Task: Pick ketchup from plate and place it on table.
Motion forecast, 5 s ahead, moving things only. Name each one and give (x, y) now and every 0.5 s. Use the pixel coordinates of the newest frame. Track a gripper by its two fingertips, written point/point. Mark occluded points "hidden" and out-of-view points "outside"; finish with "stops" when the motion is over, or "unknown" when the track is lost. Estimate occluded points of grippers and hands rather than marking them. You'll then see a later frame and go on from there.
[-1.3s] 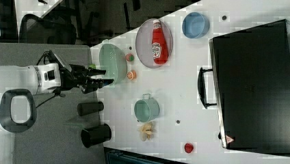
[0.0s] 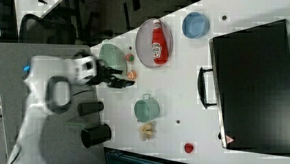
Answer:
red ketchup bottle: (159, 44) (159, 44) (159, 44) (159, 44) (156, 44) (150, 45) (145, 46) (132, 49) (111, 54) (128, 69) (157, 85)
black robot gripper: (123, 72)/(135, 83) (140, 66)/(148, 72) (157, 60)/(161, 62) (162, 53)/(167, 56) (162, 50)/(167, 53) (156, 51)/(161, 53) (149, 51)/(154, 53) (137, 55)/(143, 57) (118, 64)/(124, 65) (134, 80)/(140, 81) (161, 94)/(166, 96)

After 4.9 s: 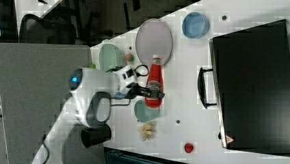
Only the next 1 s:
red ketchup bottle: (155, 84) (164, 86) (173, 87)
black robot gripper: (159, 94)/(164, 96) (165, 94)/(170, 95) (172, 94)/(176, 95)

